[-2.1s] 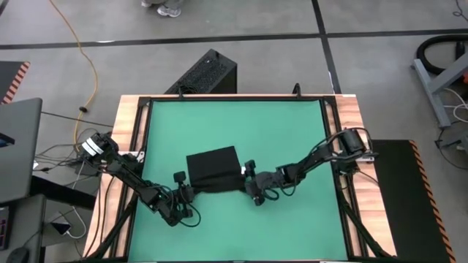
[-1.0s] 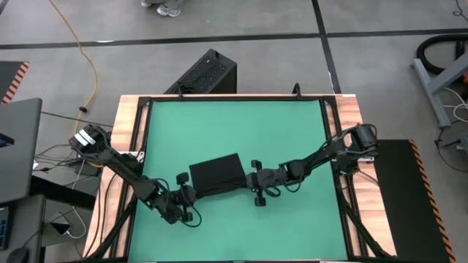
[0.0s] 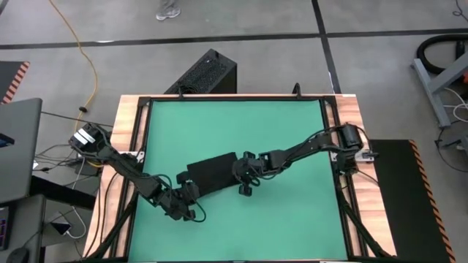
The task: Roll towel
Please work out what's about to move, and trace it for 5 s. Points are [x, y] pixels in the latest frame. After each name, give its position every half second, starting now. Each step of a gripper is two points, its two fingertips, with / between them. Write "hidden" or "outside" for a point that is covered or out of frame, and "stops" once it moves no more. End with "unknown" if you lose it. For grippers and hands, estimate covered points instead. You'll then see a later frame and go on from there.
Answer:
robot's left gripper: [203, 196]/[203, 197] [203, 195]/[203, 195] [196, 193]/[197, 194] [199, 194]/[199, 194] [193, 201]/[193, 201] [206, 194]/[206, 194] [200, 187]/[200, 187] [201, 185]/[201, 185] [197, 184]/[197, 184] [197, 185]/[197, 185] [195, 180]/[195, 180]

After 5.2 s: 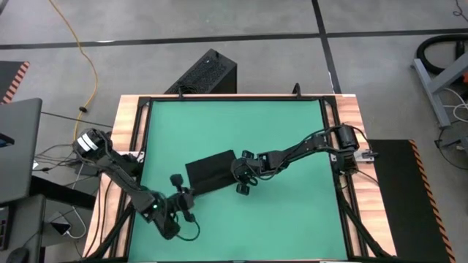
robot's left gripper: [203, 189]/[203, 189] [204, 187]/[204, 187] [200, 184]/[200, 184] [200, 185]/[200, 185] [200, 185]/[200, 185] [199, 185]/[199, 185] [198, 185]/[198, 185] [201, 187]/[201, 187] [202, 190]/[201, 199] [198, 186]/[200, 193] [197, 192]/[197, 201]

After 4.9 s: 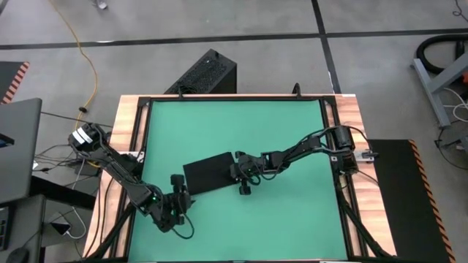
black towel: [210, 172] [210, 172] [211, 172] [213, 174] [213, 174] [213, 174] [213, 174] [213, 172] [217, 172] [220, 171] [222, 171]
robot's left gripper: [197, 193]/[197, 201] [194, 184]/[194, 196] [192, 182]/[192, 192] [189, 187]/[189, 188] [189, 187]/[189, 188] [189, 187]/[189, 187] [188, 186]/[188, 186] [188, 184]/[188, 184] [192, 183]/[192, 184] [197, 181]/[197, 181] [198, 180]/[198, 180]
robot's right gripper: [231, 183]/[231, 182] [231, 183]/[231, 182] [231, 183]/[231, 182] [229, 181]/[229, 180] [240, 196]/[235, 188] [239, 188]/[232, 176] [239, 188]/[234, 176] [237, 180]/[236, 174] [240, 182]/[240, 180] [242, 179]/[243, 177] [244, 176]/[244, 174]

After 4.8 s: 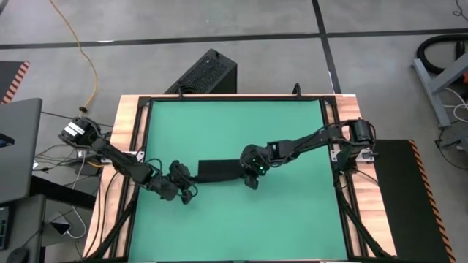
robot's left gripper: [198, 180]/[198, 181] [198, 180]/[198, 181] [197, 182]/[197, 182] [186, 185]/[186, 185] [200, 172]/[200, 172] [207, 176]/[207, 176] [205, 176]/[205, 176] stops
robot's right gripper: [243, 177]/[243, 175] [244, 176]/[245, 175] [245, 176]/[245, 175] [244, 176]/[245, 175] [244, 176]/[245, 175] [244, 176]/[245, 174] [240, 180]/[241, 174] [245, 170]/[247, 161] [236, 179]/[236, 178] [239, 172]/[239, 171] [246, 175]/[246, 174]

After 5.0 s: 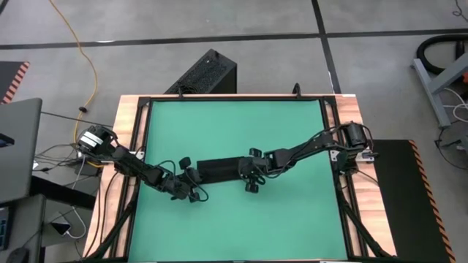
robot's right gripper: [246, 175]/[246, 174] [250, 175]/[250, 173] [248, 179]/[248, 178] [247, 189]/[241, 177] [243, 189]/[238, 176] [251, 178]/[247, 165] [253, 177]/[250, 164] [256, 175]/[252, 162] [246, 188]/[238, 175] [241, 189]/[234, 177] [248, 187]/[242, 175]

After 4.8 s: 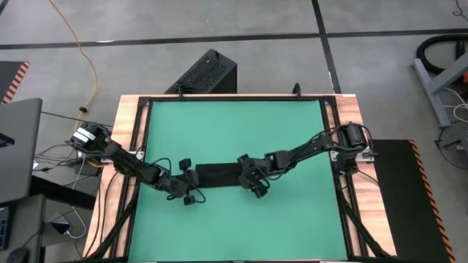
black towel: [222, 175] [222, 175] [221, 174] [220, 173] [222, 172] [224, 175] [227, 179] [227, 182] [224, 185] [223, 186] [223, 190]
robot's left gripper: [203, 182]/[203, 182] [203, 181]/[203, 181] [203, 181]/[203, 181] [203, 181]/[203, 181] [211, 184]/[211, 184] [211, 177]/[211, 177] [214, 182]/[214, 182] [213, 190]/[213, 190] [211, 197]/[211, 197] [210, 198]/[210, 198] [210, 205]/[210, 205]
robot's right gripper: [244, 188]/[238, 176] [249, 183]/[244, 171] [247, 177]/[244, 165] [246, 175]/[244, 169] [247, 175]/[247, 174] [250, 183]/[250, 183] [252, 179]/[252, 179] [252, 176]/[252, 176] [247, 172]/[247, 172] stops

